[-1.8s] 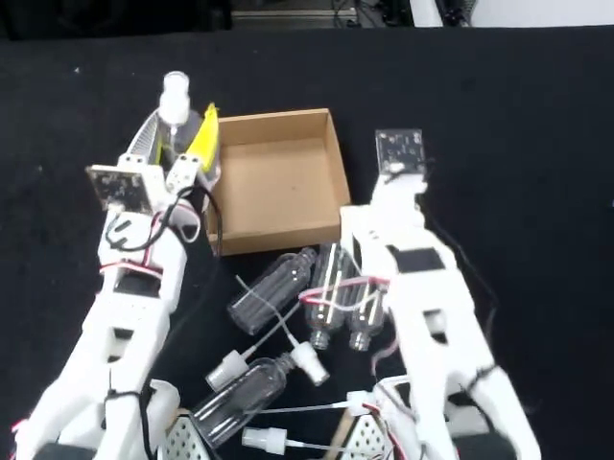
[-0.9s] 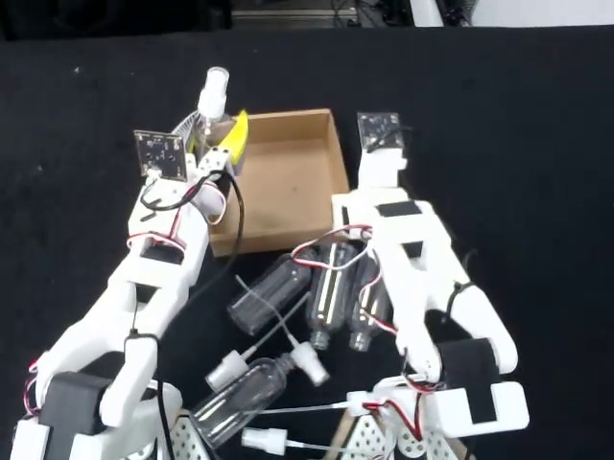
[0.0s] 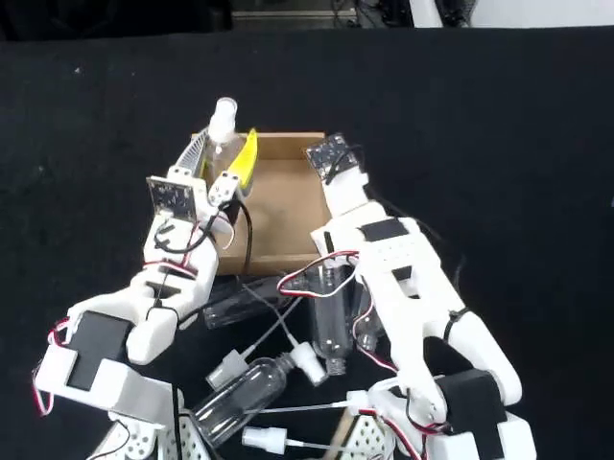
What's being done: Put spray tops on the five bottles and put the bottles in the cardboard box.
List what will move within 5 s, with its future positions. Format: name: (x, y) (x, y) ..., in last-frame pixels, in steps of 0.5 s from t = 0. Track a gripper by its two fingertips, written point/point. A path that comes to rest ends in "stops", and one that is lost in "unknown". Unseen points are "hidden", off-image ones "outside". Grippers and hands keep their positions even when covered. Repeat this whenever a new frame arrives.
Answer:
clear bottle with white spray top: (223, 150) (198, 195) (192, 166) (192, 151) (198, 155) (201, 156) (205, 155) stops
left gripper: (209, 126)/(253, 129) (182, 172)/(227, 172) (174, 141)/(219, 139) (173, 125)/(217, 122) (180, 129)/(221, 127) (183, 130)/(228, 129) (185, 129)/(234, 130) (184, 122)/(234, 123) (181, 94)/(234, 97) (175, 69)/(235, 74) (136, 101)/(200, 101)

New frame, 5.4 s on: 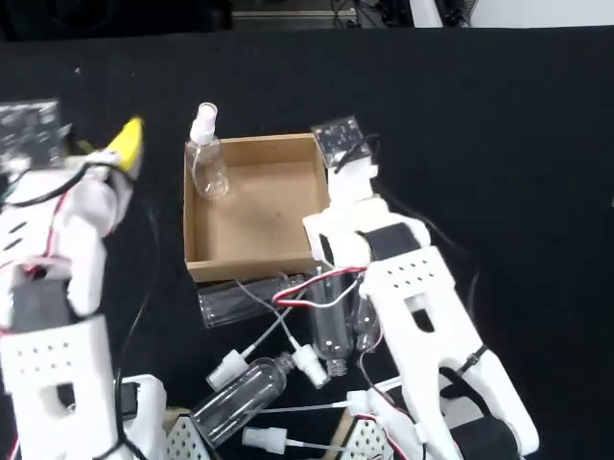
white spray top with tube: (298, 350) (298, 350) (298, 350) (298, 350) (298, 350) (298, 350) (298, 350) (303, 354) (309, 361) stops
left gripper: (69, 126)/(138, 118) (110, 239)/(166, 240) (192, 330)/(235, 341) (233, 370)/(277, 384) (229, 361)/(272, 375) (224, 353)/(268, 366) (231, 373)/(275, 386) (242, 370)/(290, 388) (248, 366)/(296, 391) (241, 361)/(287, 388) (234, 363)/(277, 391)
right gripper: (321, 220)/(349, 212) (406, 218)/(435, 215) (488, 237)/(515, 242) (537, 256)/(561, 266) (533, 255)/(558, 264) stops

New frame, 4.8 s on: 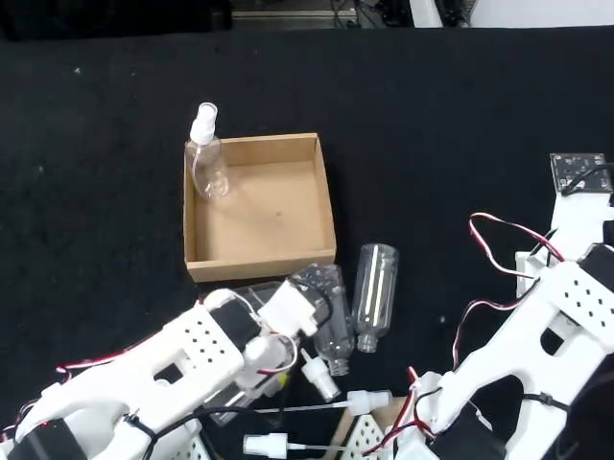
clear plastic bottle: (241, 388) (237, 391) (237, 392) (235, 388) (254, 350) (213, 241) (79, 261) hidden hidden hidden hidden
left gripper: (236, 358)/(281, 385) (230, 369)/(272, 401) (230, 370)/(274, 402) (235, 368)/(267, 399) (257, 332)/(290, 364) (221, 201)/(257, 230) (67, 214)/(110, 227) outside outside outside outside
right gripper: (530, 253)/(555, 263) (530, 253)/(555, 263) (530, 253)/(555, 263) (530, 253)/(555, 263) (530, 253)/(555, 263) (530, 253)/(555, 263) (436, 252)/(460, 241) (339, 288)/(354, 266) (240, 351)/(240, 322) (230, 362)/(231, 332) (221, 373)/(222, 343)

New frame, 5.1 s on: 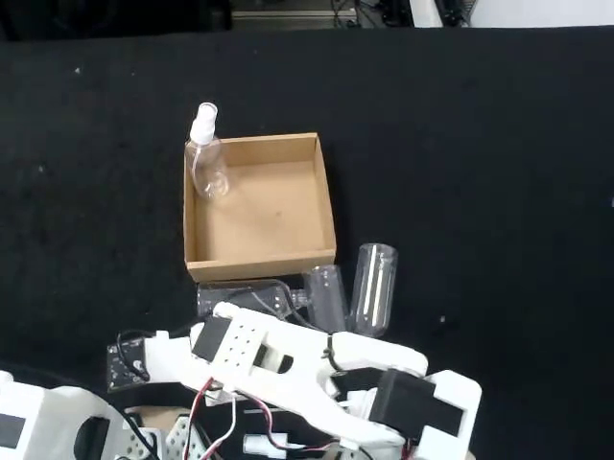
clear plastic bottle: hidden hidden hidden hidden hidden hidden hidden hidden (171, 223) (199, 227) (218, 230)
clear plastic bottle: (330, 318) (335, 318) (339, 319) (343, 319) (343, 319) (345, 325) (340, 326) stops
white spray top with tube: hidden hidden hidden hidden hidden hidden hidden (352, 151) (360, 109) (315, 92) (286, 91)
left gripper: outside outside outside outside outside outside outside outside (147, 199)/(206, 205) (178, 201)/(233, 206) (199, 207)/(254, 211)
right gripper: (219, 376)/(221, 345) (219, 370)/(221, 342) (220, 364)/(221, 339) (221, 358)/(221, 335) (219, 364)/(217, 345) (219, 328)/(224, 310) (279, 226)/(305, 212) (334, 137)/(374, 131) (339, 88)/(383, 89) (293, 75)/(340, 74) (265, 72)/(313, 71)

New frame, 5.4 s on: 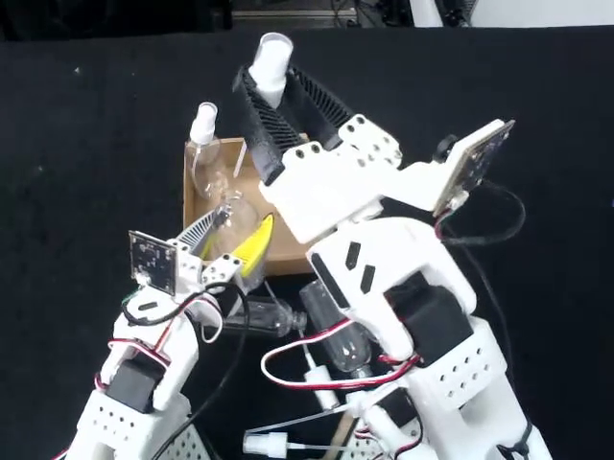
clear plastic bottle: (233, 233) (231, 230) (229, 227) (228, 226) (235, 233) (228, 217) (218, 199) stops
white spray top with tube: (263, 90) (244, 108) (225, 127) (229, 151) (237, 197) (225, 188) (214, 171) stops
left gripper: (215, 211)/(272, 215) (216, 205)/(270, 212) (217, 199)/(268, 210) (217, 197)/(268, 210) (223, 195)/(272, 209) (210, 179)/(267, 190) (197, 163)/(252, 170) (199, 161)/(248, 167) (201, 164)/(245, 169) stops
right gripper: (243, 70)/(291, 69) (222, 92)/(267, 85) (202, 114)/(244, 100) (205, 142)/(245, 122) (263, 142)/(286, 121) (395, 171)/(407, 164) (372, 193)/(387, 189) (367, 193)/(380, 189) stops

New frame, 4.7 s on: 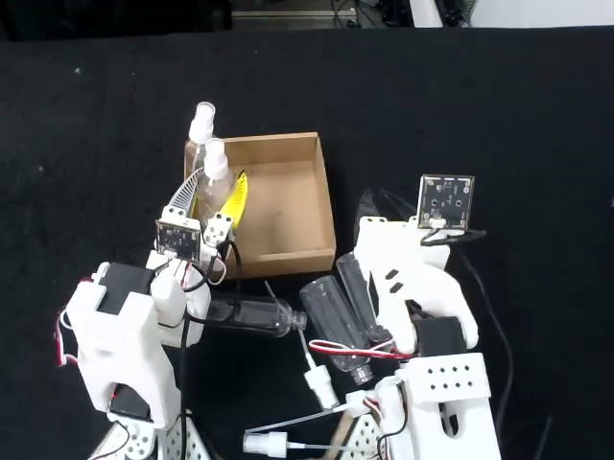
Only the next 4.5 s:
left gripper: (202, 169)/(245, 172) (201, 167)/(243, 170) (198, 166)/(241, 168) (197, 166)/(244, 168) (199, 166)/(252, 169) (195, 164)/(249, 168) (191, 150)/(245, 155) (152, 136)/(207, 137) (66, 142)/(117, 131) (39, 191)/(66, 179)
right gripper: (366, 193)/(378, 189) (366, 193)/(378, 189) (366, 193)/(378, 189) (366, 193)/(378, 189) (366, 193)/(378, 189) (366, 193)/(378, 189) (366, 193)/(378, 189) (366, 193)/(378, 189) (366, 193)/(378, 190) (325, 188)/(337, 184)

